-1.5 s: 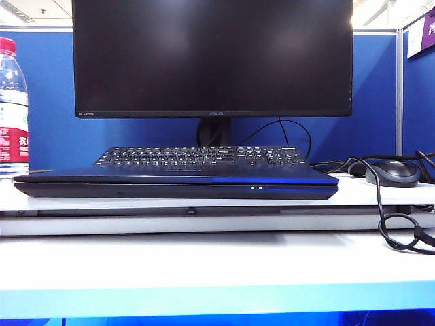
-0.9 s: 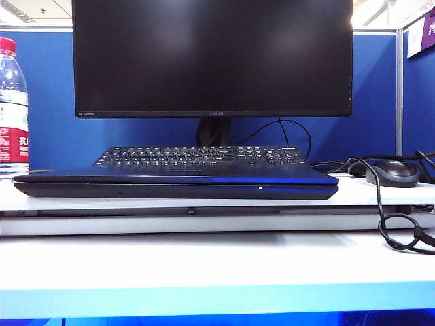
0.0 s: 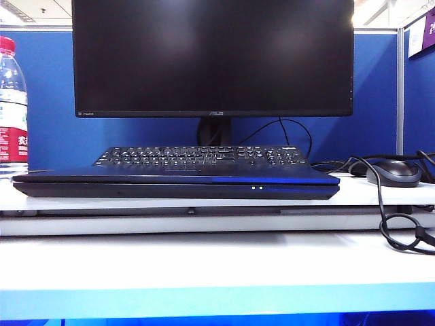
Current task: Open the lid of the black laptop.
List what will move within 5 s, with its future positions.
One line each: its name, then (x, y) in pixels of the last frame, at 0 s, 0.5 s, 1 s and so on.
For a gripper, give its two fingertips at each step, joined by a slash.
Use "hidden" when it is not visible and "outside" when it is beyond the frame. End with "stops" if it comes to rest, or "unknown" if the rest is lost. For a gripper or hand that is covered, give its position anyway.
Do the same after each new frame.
robot's left gripper: outside outside (41, 27)/(42, 24) (57, 180)/(59, 179) (51, 178)/(54, 178) (53, 174)/(56, 174) (54, 174)/(56, 173) (54, 174)/(57, 173) (55, 174)/(57, 173) (71, 210)/(74, 210) (91, 199)/(93, 199)
robot's right gripper: outside outside (244, 9)/(244, 9) (215, 124)/(215, 124) (249, 164)/(249, 164) (275, 167)/(275, 167) (267, 182)/(267, 182) (276, 190)/(276, 190) (281, 190)/(281, 190) stops

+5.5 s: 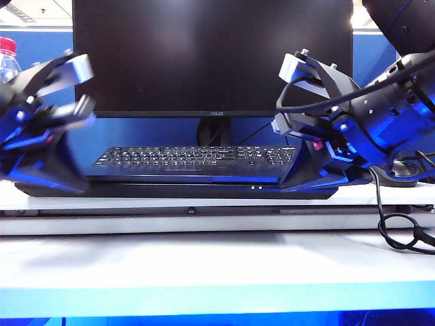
black laptop: (178, 181) (178, 181) (178, 181) (178, 181) (179, 179) (179, 177) (181, 170) (184, 154) (185, 139) (186, 127) (187, 119)
robot's left gripper: (90, 189)/(92, 188) (92, 180)/(94, 179) (89, 182)/(91, 182) (87, 188)/(89, 188) (89, 184)/(91, 184) (93, 173)/(95, 172) (99, 160)/(101, 159) (109, 132)/(111, 131) (115, 103)/(117, 102) (110, 74)/(112, 74) (104, 14)/(105, 14)
robot's right gripper: (281, 189)/(281, 189) (281, 190)/(281, 190) (281, 190)/(281, 190) (280, 190)/(280, 190) (280, 189)/(280, 189) (282, 181)/(282, 181) (277, 166)/(277, 166) (267, 133)/(267, 133) (267, 104)/(267, 104) (273, 76)/(273, 76) (273, 40)/(273, 40)

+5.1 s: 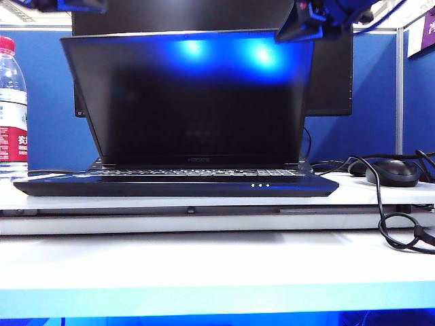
robot's left gripper: (105, 7)/(107, 6) (122, 15)/(123, 14) (120, 50)/(122, 49) (122, 46)/(123, 45) (121, 41)/(122, 40) (119, 34)/(120, 34) (125, 33)/(127, 33) (132, 33)/(134, 33) (133, 34)/(134, 33) (132, 34)/(134, 33) (133, 29)/(135, 28)
robot's right gripper: (275, 36)/(275, 36) (277, 30)/(277, 30) (277, 30)/(277, 30) (277, 30)/(277, 30) (277, 29)/(277, 29) (278, 2)/(278, 2) outside (265, 23)/(265, 23) (262, 30)/(262, 30) (265, 41)/(265, 41) (269, 37)/(269, 37)

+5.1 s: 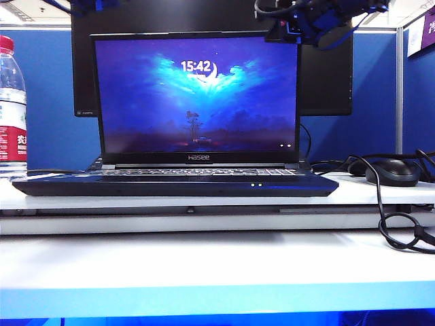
robot's left gripper: (132, 4)/(134, 4) (135, 6)/(136, 5) (138, 16)/(139, 16) (138, 11)/(140, 11) outside outside outside outside outside outside outside
robot's right gripper: (265, 38)/(265, 38) (258, 42)/(258, 42) (255, 47)/(255, 47) (254, 43)/(254, 43) outside outside outside outside outside stops

